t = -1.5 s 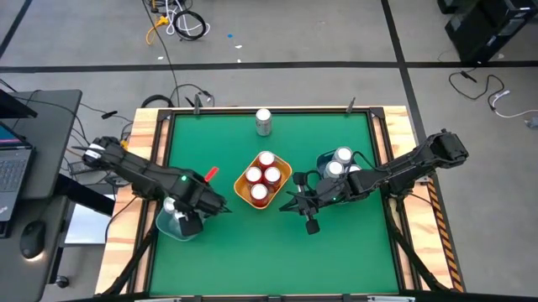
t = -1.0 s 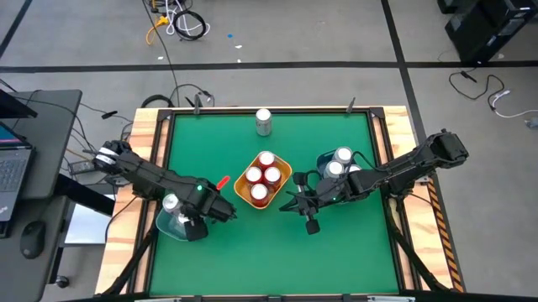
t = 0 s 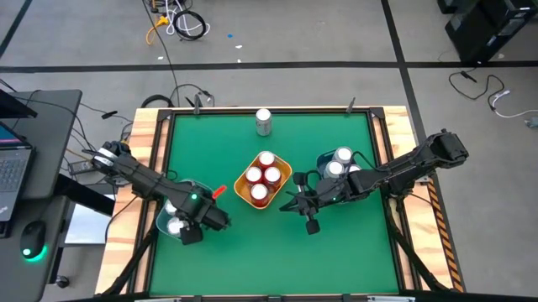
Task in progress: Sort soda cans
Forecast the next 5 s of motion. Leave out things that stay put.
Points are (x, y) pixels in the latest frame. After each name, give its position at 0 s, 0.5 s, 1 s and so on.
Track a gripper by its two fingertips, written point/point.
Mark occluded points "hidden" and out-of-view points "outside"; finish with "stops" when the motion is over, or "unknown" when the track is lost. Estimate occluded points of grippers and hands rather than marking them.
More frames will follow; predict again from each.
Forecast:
silver soda can: (263, 122) (263, 122) (263, 122) (263, 122) (263, 121) (258, 124) (241, 153) (215, 194) (199, 202) (199, 205) (198, 207)
robot's left gripper: (183, 207)/(187, 227) (198, 203)/(201, 216) (226, 196)/(226, 197) (219, 183)/(219, 184) (210, 180)/(210, 180) (209, 176)/(209, 176) (206, 161)/(207, 162) (199, 151)/(199, 151) stops
robot's right gripper: (280, 209)/(280, 209) (277, 188)/(277, 188) (273, 145)/(277, 137) (259, 129)/(271, 116) (254, 122)/(267, 110) (253, 126)/(262, 117) (236, 157)/(241, 142) (212, 200)/(214, 182) (193, 211)/(195, 194) (197, 208)/(200, 192) (197, 213)/(200, 191)

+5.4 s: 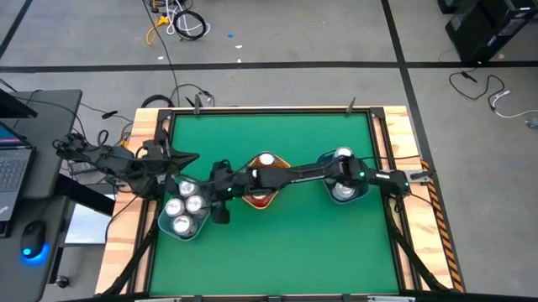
silver soda can: (198, 210) (197, 211) (197, 211) (197, 211) (198, 209) (202, 199) (207, 188) stops
light blue tray: (187, 212) (187, 212) (187, 212) (187, 212) (187, 211) (192, 203) (199, 194) stops
robot's left gripper: (199, 155)/(199, 155) (205, 182)/(205, 182) (181, 229)/(181, 229) (173, 254)/(173, 254) (181, 244)/(181, 244) (196, 232)/(196, 232) (223, 220)/(223, 220) (202, 197)/(202, 197) (171, 182)/(171, 182) (172, 184)/(172, 184) (181, 183)/(181, 183)
robot's right gripper: (200, 207)/(201, 186) (240, 187)/(240, 186) (272, 186)/(272, 186) (285, 184)/(285, 184) (285, 185)/(285, 185) (285, 184)/(285, 184) (288, 185)/(288, 185) stops

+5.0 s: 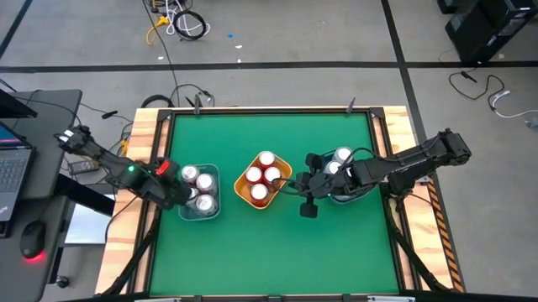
silver soda can: (207, 187) (207, 187) (207, 187) (207, 187) (214, 192) (215, 194) (216, 194) (218, 194) (221, 194) stops
light blue tray: (199, 194) (199, 194) (199, 194) (199, 194) (205, 196) (206, 196) (206, 196) (209, 197) (211, 198) stops
robot's left gripper: (181, 184)/(181, 184) (177, 173)/(177, 173) (177, 168)/(177, 168) (179, 173)/(179, 173) (192, 176)/(192, 176) (184, 185)/(184, 185) (185, 191)/(185, 191) (192, 194)/(192, 194) (203, 190)/(203, 190) (203, 173)/(203, 173) (202, 166)/(202, 166)
robot's right gripper: (289, 186)/(289, 186) (290, 186)/(290, 186) (290, 186)/(290, 186) (290, 186)/(290, 186) (294, 187)/(294, 187) (295, 188)/(295, 188) (295, 190)/(295, 190) (296, 191)/(296, 191) (275, 208)/(275, 208) (266, 217)/(267, 210) (263, 214)/(265, 206)

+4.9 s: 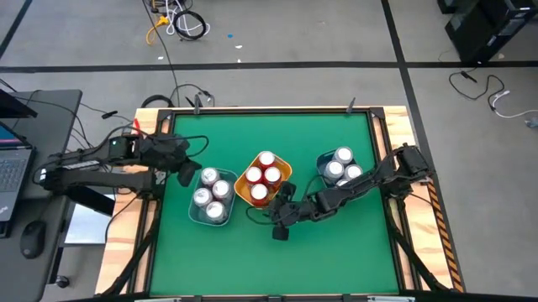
silver soda can: (223, 195) (223, 195) (223, 195) (223, 195) (223, 195) (223, 195) (227, 197) (233, 199) stops
light blue tray: (214, 198) (214, 198) (214, 198) (214, 198) (214, 198) (214, 198) (218, 200) (223, 202) stops
orange tray: (263, 181) (263, 181) (267, 191) (272, 196) (273, 197) (273, 197) (272, 196) stops
robot's left gripper: (202, 166)/(202, 166) (201, 165)/(201, 165) (202, 168)/(202, 168) (203, 169)/(203, 169) (209, 180)/(209, 180) (200, 175)/(200, 175) (196, 184)/(196, 184) (210, 193)/(210, 193) (208, 186)/(208, 186) (200, 199)/(200, 199) (212, 246)/(212, 246)
robot's right gripper: (264, 214)/(265, 205) (263, 210)/(264, 207) (272, 221)/(272, 221) (287, 226)/(286, 226) (290, 229)/(288, 221) (302, 211)/(303, 210) (295, 196)/(295, 196) (291, 189)/(291, 189) stops

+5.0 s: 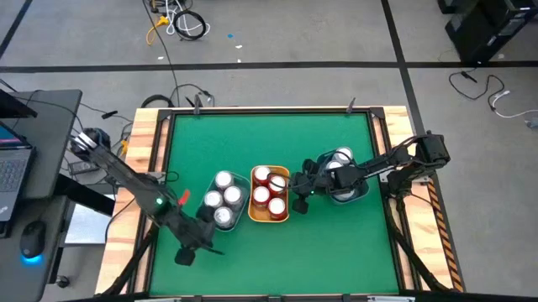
silver soda can: (234, 200) (234, 199) (237, 187) (239, 180) stops
light blue tray: (224, 202) (224, 201) (227, 193) (230, 188) stops
dark blue tray: (342, 177) (342, 177) (342, 177) (342, 177) (342, 177) (342, 177) (342, 177) (342, 178) (338, 181) (327, 186) (317, 191)
robot's left gripper: (212, 246)/(212, 246) (227, 233)/(227, 233) (239, 220)/(239, 220) (249, 213)/(249, 213) (252, 217)/(252, 217) (243, 214)/(243, 214) (239, 215)/(239, 215) (233, 211)/(233, 211) stops
robot's right gripper: (289, 186)/(289, 186) (289, 186)/(289, 186) (289, 186)/(289, 186) (290, 186)/(290, 186) (290, 185)/(290, 184) (331, 217)/(330, 210) (354, 213)/(356, 201) (352, 207)/(353, 199) (337, 207)/(337, 207) (322, 210)/(322, 210) (307, 221)/(307, 221)

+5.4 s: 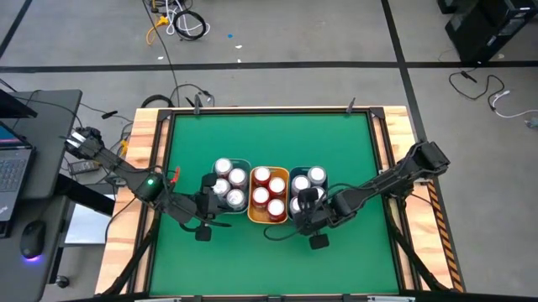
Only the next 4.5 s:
robot's left gripper: (233, 209)/(233, 209) (233, 212)/(233, 212) (240, 216)/(240, 216) (251, 189)/(251, 189) (250, 168)/(250, 168) (224, 152)/(224, 152) (207, 154)/(207, 154) (203, 152)/(203, 152) (198, 143)/(198, 143) (208, 153)/(208, 153)
robot's right gripper: (300, 222)/(300, 222) (299, 225)/(298, 220) (306, 212)/(305, 209) (310, 188)/(310, 188) (326, 172)/(326, 172) (335, 168)/(335, 168) stops

